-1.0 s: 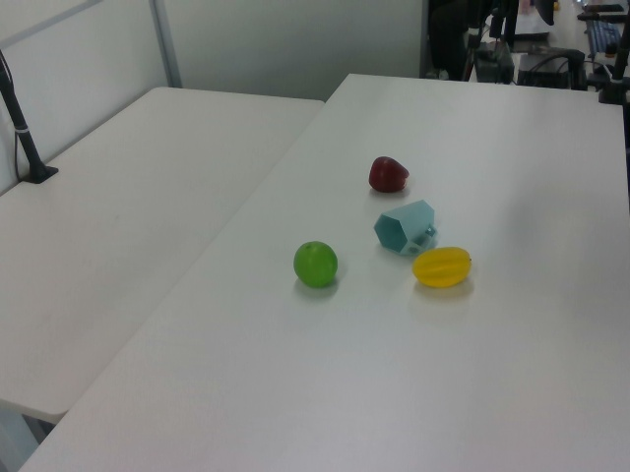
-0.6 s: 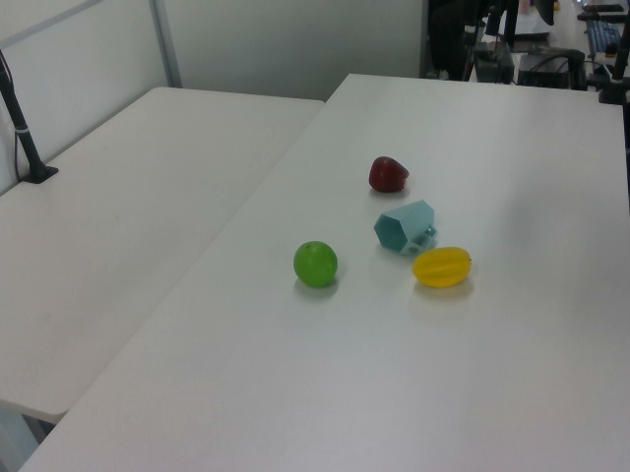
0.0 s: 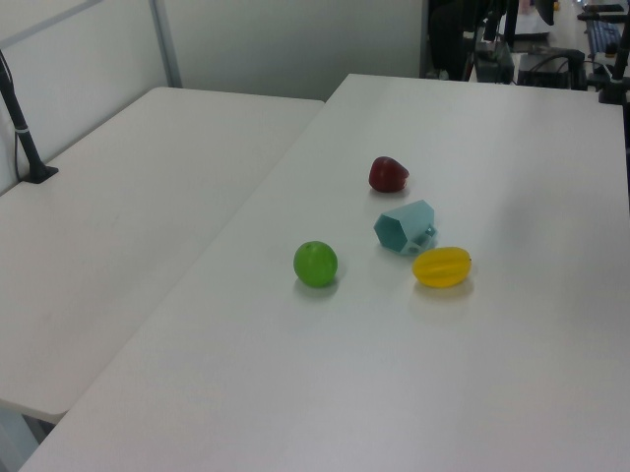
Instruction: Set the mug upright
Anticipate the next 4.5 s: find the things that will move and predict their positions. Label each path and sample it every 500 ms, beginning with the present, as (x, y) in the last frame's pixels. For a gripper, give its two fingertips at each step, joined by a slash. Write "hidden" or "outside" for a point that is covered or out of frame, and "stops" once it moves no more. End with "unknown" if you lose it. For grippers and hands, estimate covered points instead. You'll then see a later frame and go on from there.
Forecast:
teal hexagonal mug: (406, 227) (406, 227) (406, 227) (406, 227) (407, 226) (407, 226) (407, 225) (397, 223) (391, 216) (398, 209)
gripper: (488, 43)/(468, 53) (454, 76)/(434, 97) (429, 122)/(411, 153) (418, 174)/(402, 210) (412, 195)/(393, 229) (410, 197)/(395, 226) (410, 204)/(399, 227) (406, 209)/(403, 215) (399, 207)/(396, 211) (409, 171)/(397, 186)

